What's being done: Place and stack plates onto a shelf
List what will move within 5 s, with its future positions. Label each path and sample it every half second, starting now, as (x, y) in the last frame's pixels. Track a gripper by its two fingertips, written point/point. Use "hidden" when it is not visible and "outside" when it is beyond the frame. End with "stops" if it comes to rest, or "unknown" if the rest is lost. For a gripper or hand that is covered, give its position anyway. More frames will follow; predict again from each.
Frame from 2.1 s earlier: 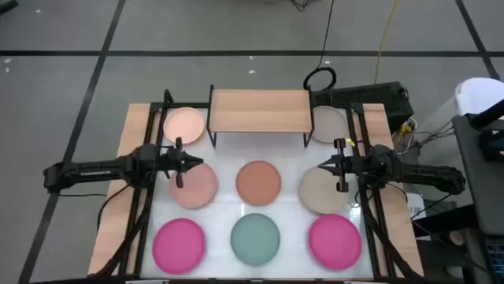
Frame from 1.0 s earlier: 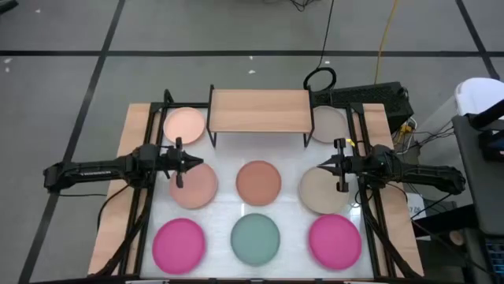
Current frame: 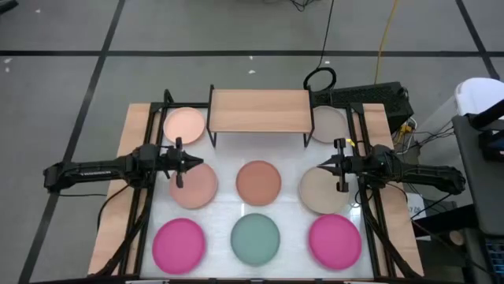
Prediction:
robot's right gripper: (316, 168)/(316, 168) (318, 166)/(318, 166) (332, 158)/(332, 158) (325, 137)/(325, 137) (319, 134)/(319, 134) (317, 144)/(318, 138) (321, 137)/(325, 130) (318, 121)/(325, 116) (326, 136)/(333, 132) (322, 149)/(327, 143) (325, 145)/(330, 139)

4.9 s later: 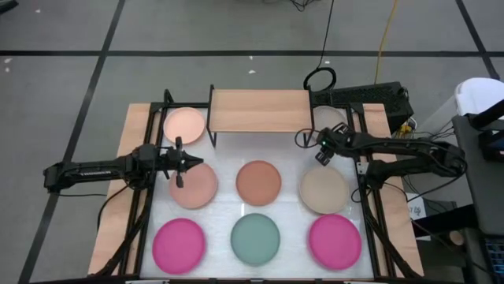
gray plate: (327, 124) (326, 124) (326, 125) (333, 112) (339, 99) (298, 96) (282, 99) (284, 106) (286, 110) stops
robot's left gripper: (204, 161)/(204, 162) (204, 161)/(204, 162) (204, 161)/(204, 162) (204, 161)/(204, 162) (204, 161)/(204, 162) (204, 160)/(204, 161) (204, 160)/(204, 161) (204, 158)/(204, 159) (203, 157)/(204, 158) (203, 154)/(203, 155) (200, 145)/(200, 146)
robot's right gripper: (324, 145)/(330, 140) (325, 144)/(330, 139) (326, 144)/(328, 141) (327, 138)/(327, 137) (324, 112)/(324, 112) (292, 107)/(292, 107) (277, 126)/(277, 126) (281, 124)/(281, 124) (278, 129)/(278, 128) (274, 121)/(275, 120) (282, 124)/(282, 122)

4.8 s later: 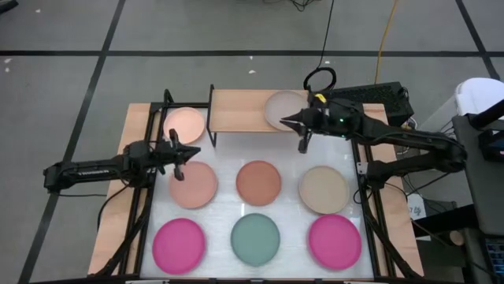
light peach plate: (184, 125) (184, 125) (184, 125) (184, 125) (184, 125) (184, 125) (179, 117) (170, 103) (176, 91) (234, 86) (263, 96)
robot's left gripper: (201, 149)/(201, 150) (203, 149)/(203, 150) (198, 148)/(198, 149) (190, 143)/(192, 145) (187, 138)/(193, 145) (186, 137)/(191, 144) (183, 141)/(185, 143) (184, 137)/(184, 137) (189, 108)/(189, 108) (242, 116)/(242, 116) (274, 126)/(274, 126)
robot's right gripper: (280, 120)/(281, 119) (281, 132)/(281, 131) (279, 144)/(279, 142) (279, 144)/(279, 143) (280, 148)/(280, 146) (280, 148)/(280, 147) (280, 148)/(280, 146) (280, 148)/(279, 146) (280, 131)/(280, 129) (304, 101)/(305, 99) (312, 101)/(313, 100)

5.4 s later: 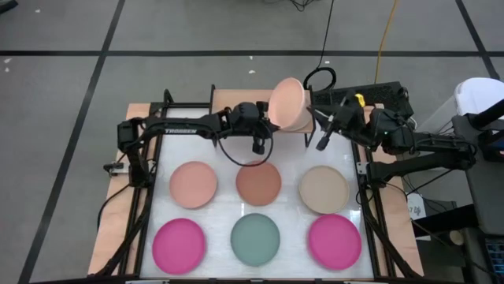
terracotta plate: (258, 183) (258, 183) (258, 183) (258, 183) (258, 183) (258, 183) (258, 183) (258, 183) (261, 175) (264, 167) (266, 159)
robot's left gripper: (279, 127)/(279, 128) (278, 123)/(278, 125) (275, 115)/(275, 120) (250, 120)/(250, 125) (229, 148)/(230, 154) (221, 148)/(222, 153) stops
robot's right gripper: (308, 107)/(309, 105) (307, 109)/(307, 107) (306, 110)/(307, 108) (303, 121)/(304, 119) (279, 159)/(279, 158) (272, 189)/(272, 187) (276, 208)/(274, 201) (274, 200)/(272, 193) (273, 199)/(272, 194) (270, 195)/(269, 195) (272, 184)/(272, 184)

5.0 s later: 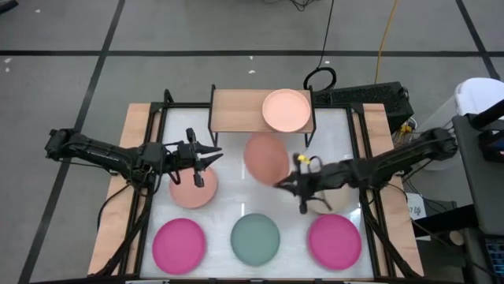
terracotta plate: (266, 159) (272, 134) (277, 109) (282, 101) (284, 108) stops
robot's left gripper: (222, 149)/(223, 154) (222, 149)/(223, 153) (222, 147)/(223, 152) (222, 146)/(223, 151) (222, 147)/(223, 151) (222, 147)/(223, 151) (222, 148)/(223, 153) (224, 152)/(225, 157) (224, 152)/(225, 157) (225, 153)/(225, 158) (251, 185)/(250, 190)
robot's right gripper: (272, 184)/(272, 184) (282, 136)/(282, 136) (276, 122)/(276, 122) (277, 124)/(277, 124) (279, 127)/(279, 127) (280, 129)/(280, 128) (276, 136)/(277, 129) (280, 132)/(281, 126) (282, 131)/(284, 125) (286, 132)/(288, 125) (295, 143)/(297, 135)

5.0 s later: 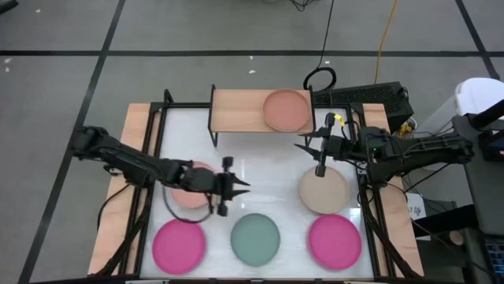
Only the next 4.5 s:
green plate: (255, 239) (255, 239) (258, 232) (259, 228) (260, 228) (261, 227) (263, 207) (265, 188) (274, 153) (282, 118)
robot's left gripper: (251, 185)/(250, 190) (254, 213)/(253, 217) (250, 215)/(250, 219) (252, 209)/(251, 213) (253, 201)/(253, 206) (252, 203)/(252, 207) (251, 207)/(251, 207) (260, 161)/(260, 162) (263, 103)/(263, 104) (267, 83)/(267, 83)
robot's right gripper: (295, 143)/(297, 135) (293, 148)/(294, 141) (292, 150)/(293, 142) (292, 150)/(293, 142) (291, 151)/(293, 143) (291, 152)/(292, 145) (291, 151)/(292, 144) (310, 141)/(312, 133) (308, 147)/(310, 139) (307, 158)/(307, 150)

